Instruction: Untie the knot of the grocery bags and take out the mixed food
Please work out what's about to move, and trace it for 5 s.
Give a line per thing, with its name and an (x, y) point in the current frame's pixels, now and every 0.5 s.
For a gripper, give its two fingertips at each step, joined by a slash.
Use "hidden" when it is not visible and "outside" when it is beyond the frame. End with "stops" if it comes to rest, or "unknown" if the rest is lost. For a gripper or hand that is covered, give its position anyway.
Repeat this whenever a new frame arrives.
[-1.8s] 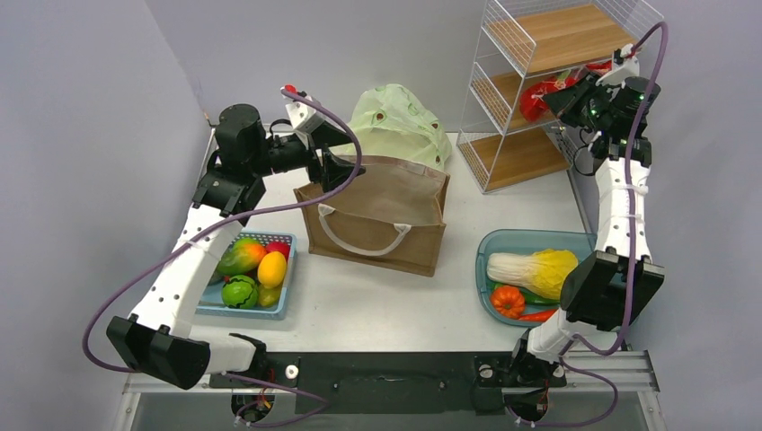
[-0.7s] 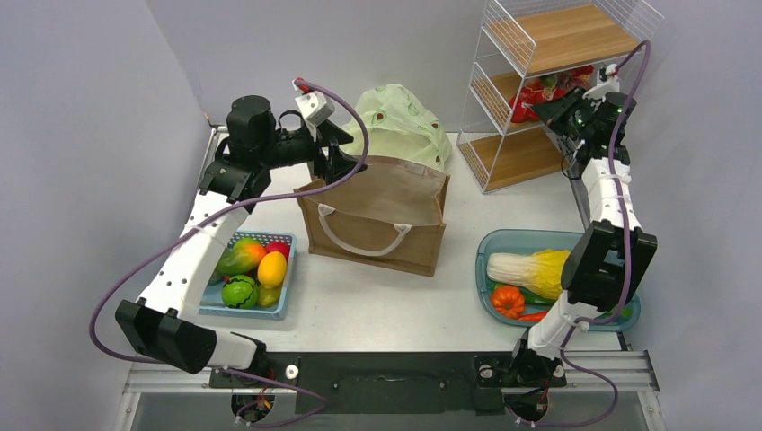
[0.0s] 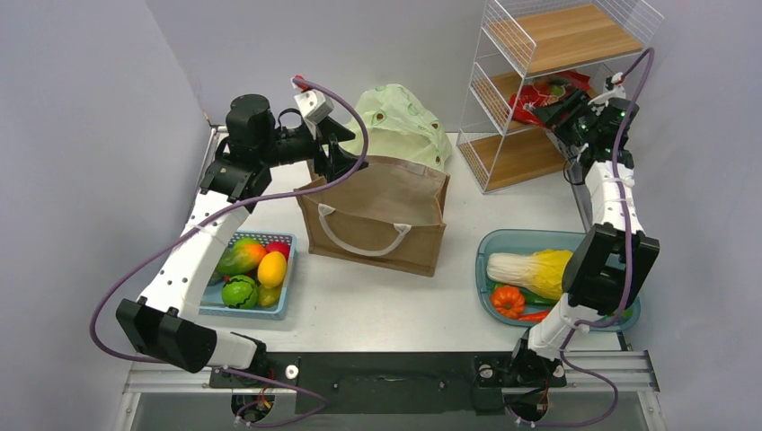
green glass bottle: hidden hidden hidden hidden hidden (401, 246) (398, 254) (398, 259) (398, 262) (398, 264) (398, 253)
brown jute tote bag: (374, 215) (374, 215) (374, 215) (374, 215) (375, 218) (372, 232) (368, 248) (368, 252) (371, 254) (374, 255) (377, 249)
robot's left gripper: (355, 135)/(368, 161) (355, 136)/(368, 162) (355, 136)/(368, 162) (350, 149)/(364, 176) (336, 202)/(342, 221) (351, 271)/(350, 273) (350, 290)/(349, 292) (343, 306)/(342, 308) (352, 312)/(350, 314) (354, 308)/(353, 310) (359, 304)/(357, 306)
robot's right gripper: (536, 112)/(547, 121) (562, 119)/(565, 122) (561, 105)/(563, 106) (557, 108)/(579, 121) (491, 135)/(516, 134) (385, 208)/(394, 194) (392, 248)/(396, 232) (411, 279)/(410, 251) (411, 268)/(409, 240) (419, 265)/(412, 239) (427, 260)/(417, 238)

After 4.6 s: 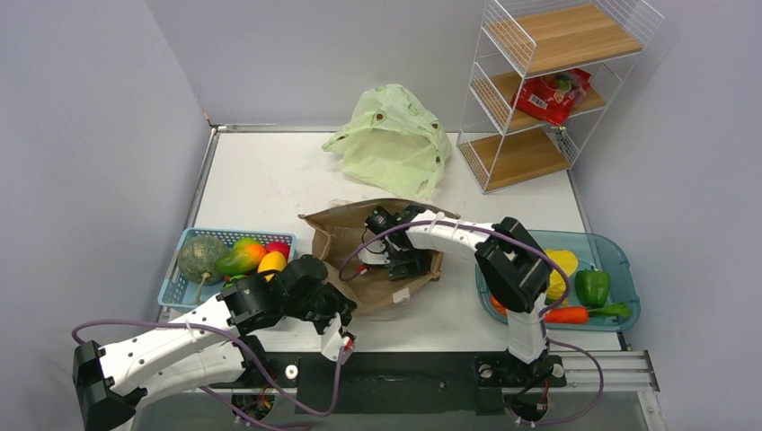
green glass bottle: (398, 264) (398, 249) (398, 226) (404, 175) (450, 120) (565, 68) (612, 41) (582, 35) (563, 33) stops
brown jute tote bag: (375, 256) (378, 246) (382, 235) (382, 224) stops
robot's left gripper: (356, 306)/(355, 308) (360, 302)/(359, 304) (366, 285)/(366, 288) (365, 262)/(365, 264) (366, 250)/(366, 253) (369, 246)/(368, 248) stops
robot's right gripper: (422, 265)/(414, 240) (425, 260)/(416, 238) (401, 241)/(401, 216) (390, 197)/(404, 179) (414, 135)/(434, 129) (547, 71)/(577, 77) (603, 14)/(638, 27) (557, 30)/(589, 38) (552, 16)/(584, 22) stops

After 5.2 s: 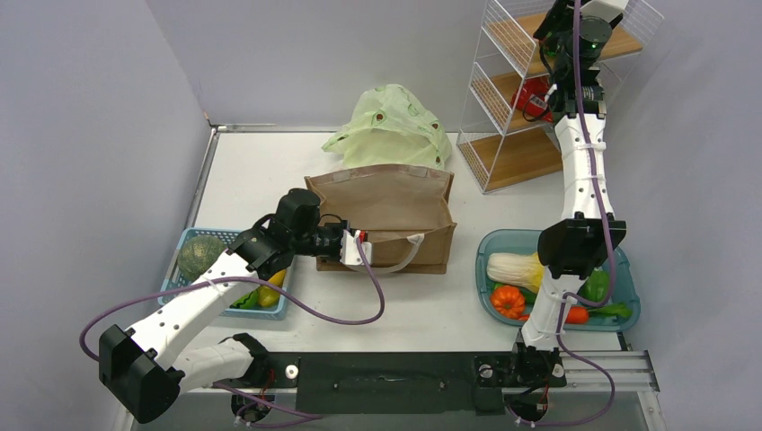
brown jute tote bag: (381, 220) (381, 220) (379, 220) (377, 219) (376, 219) (376, 219) (375, 219) (372, 228) (365, 237) stops
light green plastic bag: (392, 138) (392, 138) (392, 138) (392, 138) (392, 138) (392, 138) (392, 138) (392, 138) (391, 140) (391, 142) (396, 123)
robot's left gripper: (365, 241)/(365, 244) (365, 241)/(365, 243) (363, 241)/(363, 244) (360, 239)/(360, 241) (360, 239)/(360, 241) (360, 240)/(360, 242) (359, 242)/(359, 244) (350, 267)/(349, 270) (336, 283)/(335, 286) (338, 275)/(333, 288) (349, 252)/(347, 272)
robot's right gripper: (550, 13)/(579, 22) (548, 12)/(579, 20) (544, 14)/(576, 19) (543, 11)/(577, 16) (543, 7)/(578, 13) (547, 1)/(584, 8) outside (441, 47)/(477, 28) (396, 132)/(417, 115) (416, 133)/(422, 128) (424, 103)/(426, 101)

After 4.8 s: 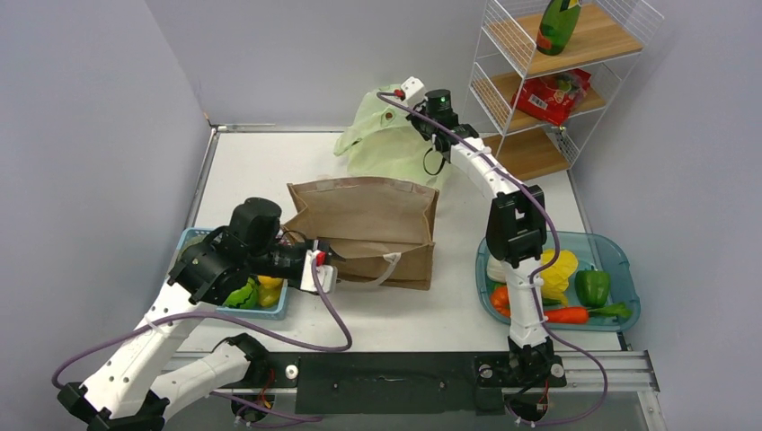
light green plastic bag: (394, 138) (400, 99) (405, 40) (412, 83) (429, 150) (414, 172) (440, 151) (436, 147) (434, 140) (433, 165) (432, 191)
robot's left gripper: (344, 261)/(342, 279) (351, 240)/(353, 263) (256, 88)/(276, 93) (313, 58)/(319, 74) (399, 138)/(399, 140) (383, 101)/(384, 103) (434, 100)/(435, 103) (453, 123)/(453, 126) (448, 127)/(447, 130) (335, 62)/(347, 103) (418, 115)/(409, 153)
robot's right gripper: (423, 122)/(425, 121) (428, 60)/(430, 59) outside (468, 18)/(471, 15) (485, 84)/(488, 81) (518, 143)/(553, 127) (481, 94)/(518, 59) (419, 146)/(443, 116) (443, 142)/(449, 135) (482, 159)/(485, 156) (446, 204)/(447, 200)

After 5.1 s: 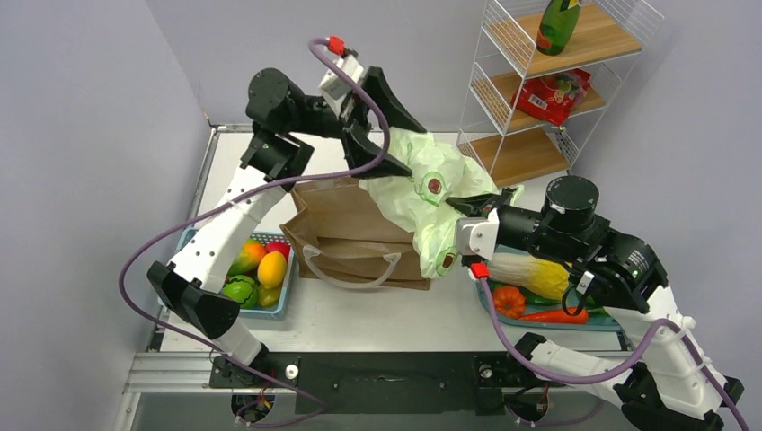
light green plastic bag: (432, 194) (431, 185) (429, 168) (429, 170) (419, 183) (386, 173) (368, 180) (364, 199) (364, 218) (363, 237) (359, 241)
robot's left gripper: (425, 132)/(412, 169) (443, 155)/(439, 202) (448, 136)/(461, 190) (419, 121)/(448, 164) (426, 133)/(447, 181) (416, 168)/(416, 172) (375, 148)/(376, 151) (388, 166)/(390, 169) (407, 195)/(408, 197) (371, 223)/(371, 225) (371, 235)/(372, 261)
robot's right gripper: (445, 202)/(445, 198) (442, 150)/(444, 147) (424, 132)/(427, 130) (423, 148)/(425, 146) (405, 164)/(406, 162) (414, 183)/(424, 164) (447, 166)/(471, 143) (448, 170)/(475, 152) stops

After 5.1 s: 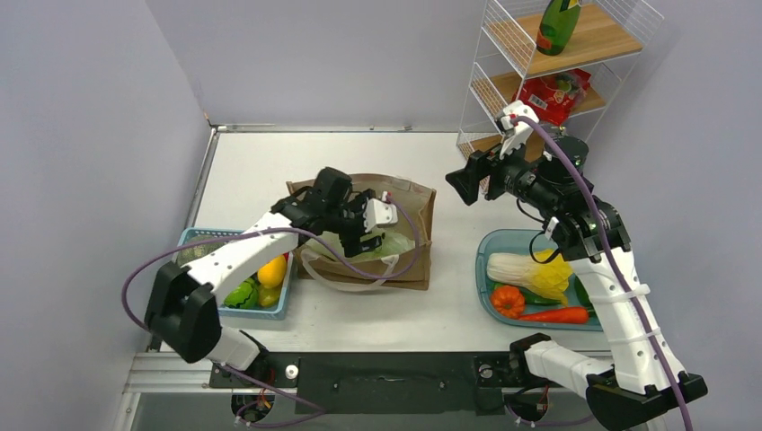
brown jute tote bag: (362, 232) (362, 232) (373, 212) (387, 188) (395, 170) (383, 170) (386, 171) (381, 162) (349, 144) (338, 177) (324, 175)
light green plastic bag: (358, 240) (358, 240) (370, 217) (384, 191) (393, 168) hidden hidden hidden hidden (324, 176) (311, 174)
robot's left gripper: (371, 221)/(375, 249) (347, 174)/(358, 208) (279, 184)/(305, 210) (305, 198)/(306, 199) (345, 81)/(361, 93) (313, 119)/(334, 126) (326, 170)/(342, 163) (359, 150)/(360, 149) (372, 110)/(373, 112) (362, 190)/(362, 193) (343, 148)/(346, 176)
robot's right gripper: (448, 175)/(475, 158) (437, 181)/(463, 162) (403, 185)/(424, 162) (409, 180)/(411, 178) (392, 172)/(394, 172) (415, 154)/(418, 153) (415, 170)/(421, 167) (420, 187)/(425, 184) (407, 185)/(414, 181) (418, 190)/(426, 186) (420, 187)/(432, 181)

